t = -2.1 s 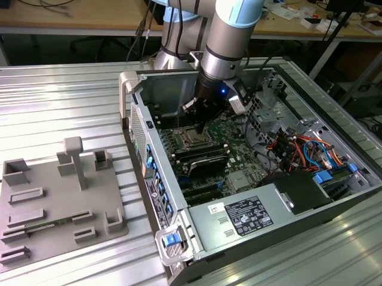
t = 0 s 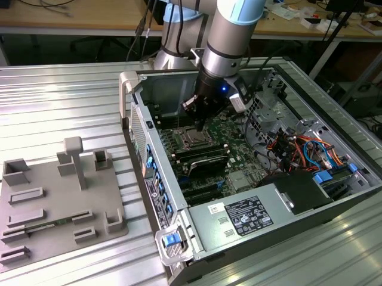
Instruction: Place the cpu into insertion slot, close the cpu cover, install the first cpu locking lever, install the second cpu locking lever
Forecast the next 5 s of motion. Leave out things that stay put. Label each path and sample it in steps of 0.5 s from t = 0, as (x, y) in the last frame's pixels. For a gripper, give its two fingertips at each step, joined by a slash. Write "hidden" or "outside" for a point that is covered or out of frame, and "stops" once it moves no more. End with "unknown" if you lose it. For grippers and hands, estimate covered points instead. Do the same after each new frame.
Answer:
gripper: (200, 125)/(200, 125) (200, 124)/(200, 124) (199, 125)/(199, 125) (196, 125)/(196, 125) (194, 124)/(194, 124) (193, 122)/(193, 122) (193, 121)/(193, 121) (190, 122)/(190, 122) (189, 122)/(188, 122) stops

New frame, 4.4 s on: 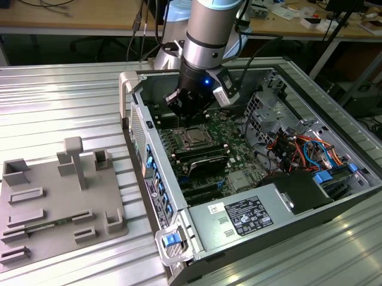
first metal CPU locking lever: (178, 117) (178, 117) (178, 117) (178, 117) (178, 117) (178, 117) (178, 117) (181, 118) (183, 119) (186, 120) (189, 121)
gripper: (188, 122)/(188, 122) (187, 122)/(187, 122) (186, 122)/(186, 122) (184, 122)/(183, 122) (182, 120)/(181, 120) (180, 118)/(180, 118) (178, 117)/(178, 117) (178, 116)/(178, 116) (181, 115)/(181, 115) (183, 114)/(183, 114) (185, 115)/(184, 115)

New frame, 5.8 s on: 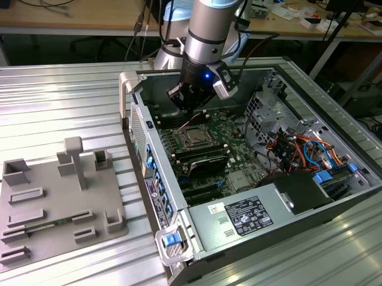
gripper: (189, 115)/(189, 115) (192, 115)/(192, 115) (194, 115)/(194, 115) (193, 115)/(193, 115) (193, 115)/(193, 115) (193, 117)/(193, 117) (194, 117)/(194, 117) (195, 118)/(195, 118) stops

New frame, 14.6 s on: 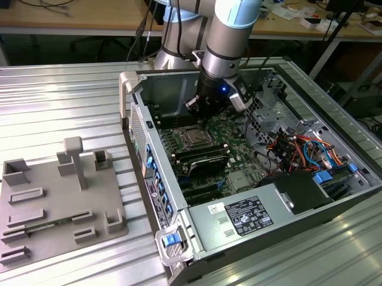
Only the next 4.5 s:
gripper: (204, 124)/(203, 124) (205, 122)/(205, 122) (207, 121)/(207, 121) (208, 124)/(208, 124) (211, 128)/(211, 128) (215, 135)/(215, 135) (213, 135)/(213, 135) (208, 138)/(207, 138) (203, 139)/(203, 139) (197, 142)/(197, 142)

